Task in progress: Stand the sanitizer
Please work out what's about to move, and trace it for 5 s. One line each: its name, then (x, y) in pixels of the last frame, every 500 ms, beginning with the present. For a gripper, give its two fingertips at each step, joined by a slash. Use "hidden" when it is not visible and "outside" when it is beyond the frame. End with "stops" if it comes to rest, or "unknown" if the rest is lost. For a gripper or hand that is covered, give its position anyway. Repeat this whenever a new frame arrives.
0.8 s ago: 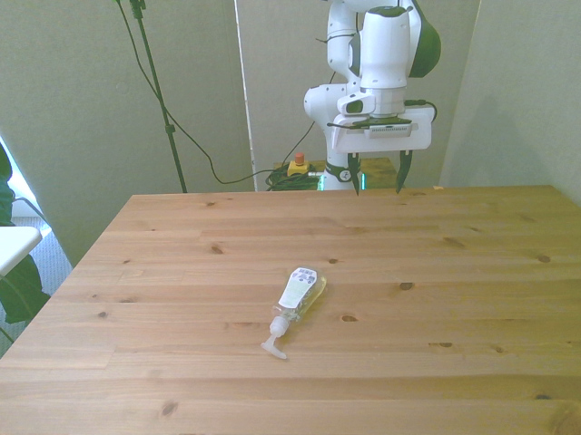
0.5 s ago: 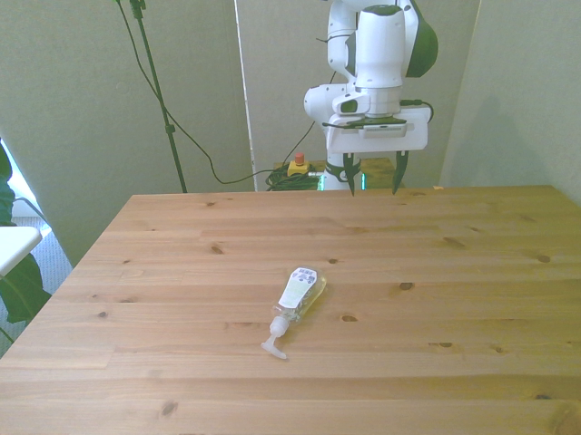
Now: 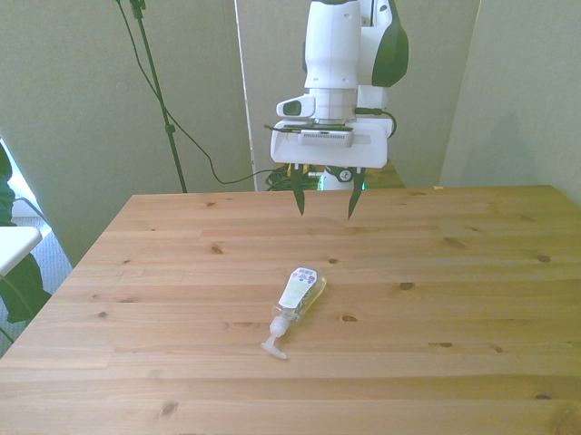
robot gripper: (302, 215)/(349, 218) (265, 251)/(312, 263) (249, 290)/(296, 306) (243, 319)/(291, 337) (246, 333)/(295, 353) (245, 338)/(291, 358) (249, 340)/(281, 353) (256, 340)/(272, 348) (263, 327)/(273, 332) (277, 301)/(287, 304) (280, 289)/(290, 292)

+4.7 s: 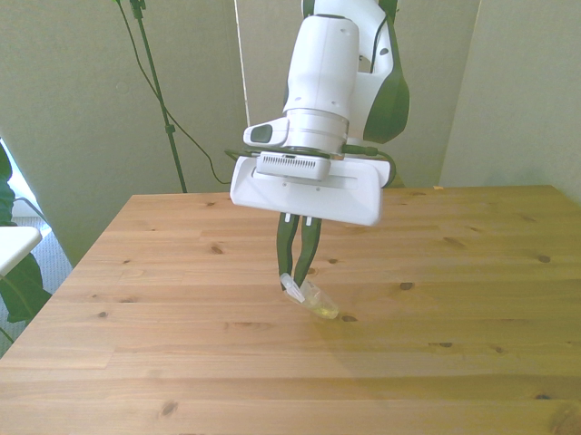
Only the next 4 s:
clear sanitizer pump bottle: (310, 297) (301, 310) (291, 324) (291, 322) (294, 317) (295, 316) (291, 314) stops
robot gripper: (284, 290)/(295, 292) (276, 289)/(287, 292) (269, 288)/(280, 292) (269, 282)/(280, 286) (267, 277)/(285, 285) (263, 269)/(300, 285) (257, 258)/(310, 278) (291, 253)/(348, 269) (313, 230)/(367, 237)

